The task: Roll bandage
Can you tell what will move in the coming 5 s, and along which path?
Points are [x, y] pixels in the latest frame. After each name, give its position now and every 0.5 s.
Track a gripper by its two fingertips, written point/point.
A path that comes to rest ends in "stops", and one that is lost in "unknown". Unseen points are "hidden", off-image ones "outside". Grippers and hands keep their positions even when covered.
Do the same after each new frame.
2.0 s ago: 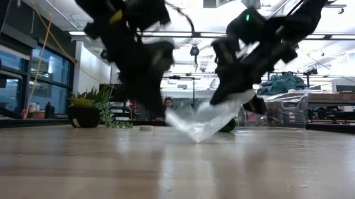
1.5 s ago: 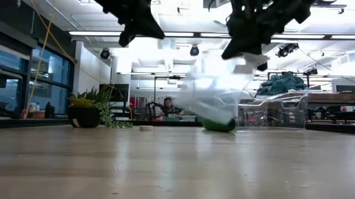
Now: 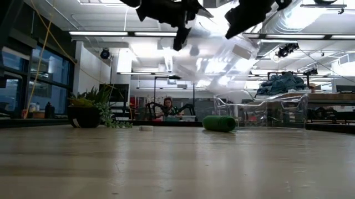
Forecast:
clear plastic zip bag: [219, 57] [224, 63] [224, 67] [222, 68] [223, 68] [224, 67] [224, 67] [225, 68] [226, 68] [227, 68] [230, 69]
robot's left gripper: [210, 33]/[213, 17] [214, 41]/[219, 28] [214, 45]/[220, 33] [214, 45]/[219, 33] [213, 46]/[219, 34] [213, 47]/[217, 39] [218, 40]/[222, 31] [221, 45]/[225, 36] [221, 31]/[227, 21] [224, 34]/[228, 25] [224, 47]/[229, 38]
robot's right gripper: [227, 37]/[227, 37] [234, 47]/[234, 47] stops

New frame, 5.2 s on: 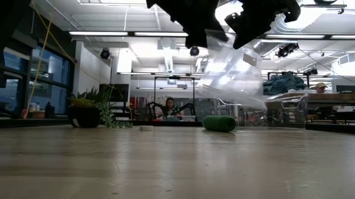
clear plastic zip bag: [232, 70] [240, 49] [226, 60] [208, 61] [189, 62] [172, 56] [162, 46] [162, 46] [163, 45] [166, 43] [168, 41]
robot's left gripper: [222, 49]/[227, 41] [218, 52]/[219, 51] [209, 51]/[209, 51] [204, 43]/[204, 43] [184, 46]/[184, 46] [160, 31]/[160, 31] [152, 21]/[152, 21] [152, 21]/[152, 21] [155, 17]/[155, 17] [158, 15]/[158, 15] [158, 14]/[158, 14]
robot's right gripper: [235, 48]/[235, 48] [230, 35]/[230, 35] [235, 34]/[235, 34] [223, 25]/[222, 26] [222, 29]/[222, 31] [218, 63]/[225, 68] [208, 104]/[219, 107] [224, 107]/[234, 105] [208, 102]/[217, 102] [228, 117]/[240, 114] [226, 117]/[236, 112]

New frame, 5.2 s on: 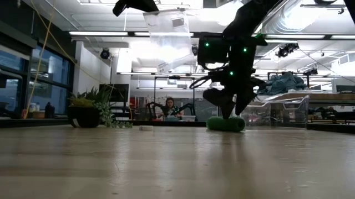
clear plastic zip bag: [169, 40] [169, 40] [170, 39] [170, 39] [170, 39] [170, 39] [163, 47] [156, 58] [149, 63] [151, 69] [154, 88]
green bandage roll: [226, 124] [226, 124] [217, 123] [211, 123] [207, 123] [203, 123] [202, 123] [202, 123] [203, 124] [205, 114] [208, 67]
clear plastic bin: [265, 111] [269, 99] [263, 111] [259, 112] stops
robot's left gripper: [158, 14]/[158, 14] [159, 14]/[159, 14] [159, 13]/[159, 13] [159, 13]/[159, 13] [159, 13]/[159, 13] [159, 13]/[159, 13] [160, 12]/[160, 12] [146, 32]/[146, 32] [147, 34]/[147, 34] [144, 39]/[144, 39] [152, 59]/[152, 59]
robot's right gripper: [227, 122]/[237, 118] [220, 130]/[232, 128] [214, 120]/[226, 121] [196, 95]/[205, 104] [199, 86]/[207, 92] [198, 107]/[205, 109] [196, 101]/[203, 105] [200, 107]/[207, 109] [205, 124]/[212, 123] [210, 127]/[216, 127] [214, 72]/[215, 73]

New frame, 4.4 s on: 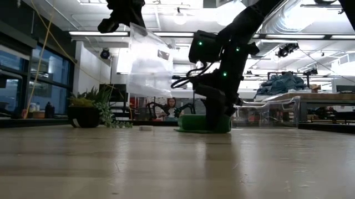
clear plastic zip bag: [150, 65] [153, 84] [189, 78] [220, 53] [223, 35] [206, 33] [207, 35] [203, 36] [200, 27] [202, 13] [209, 10]
green bandage roll: [204, 124] [207, 77] [211, 30] [212, 9] [211, 4] [213, 4] [214, 3] [215, 0] [213, 0] [213, 4] [219, 11]
robot's left gripper: [146, 36]/[146, 36] [147, 55]/[147, 55] [191, 53]/[191, 53] [209, 27]/[209, 27] [212, 14]/[212, 14] [205, 3]/[205, 3] [198, 12]/[198, 12] [194, 19]/[194, 19] [194, 6]/[194, 6] outside [206, 3]/[206, 3]
robot's right gripper: [210, 132]/[216, 131] [212, 87]/[213, 88] [216, 28]/[217, 29] [207, 10]/[208, 12] [205, 3]/[206, 5] [208, 8]/[209, 10] [210, 11]/[211, 13] outside outside outside outside/[220, 0]

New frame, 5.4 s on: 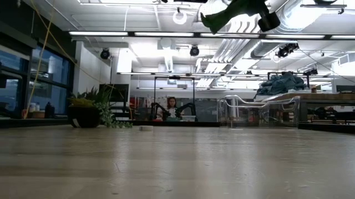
clear plastic zip bag: [214, 8] [208, 22] [203, 37] [210, 34] [221, 26] [210, 17] [194, 17] [191, 14] [199, 14] [203, 17] [206, 7]
green bandage roll: [223, 17] [219, 10] [216, 4] hidden hidden [215, 0] [214, 1] [212, 1] [210, 3] [211, 11] [212, 6]
robot's left gripper: outside [206, 18]/[206, 18] [211, 12]/[211, 12] [202, 16]/[202, 16] outside outside outside outside outside outside outside
robot's right gripper: [224, 15]/[226, 18] outside/[222, 2] outside outside outside outside outside outside outside outside/[226, 2] outside

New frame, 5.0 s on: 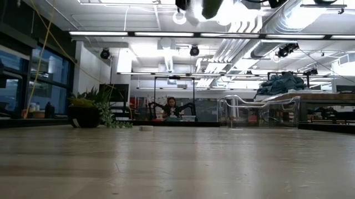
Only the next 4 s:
clear plastic zip bag: [206, 7] [213, 6] [214, 3] hidden hidden [237, 2] [232, 8] [217, 6] [211, 5]
green bandage roll: [212, 6] [216, 2] hidden hidden hidden hidden [226, 9] [217, 5] [214, 3]

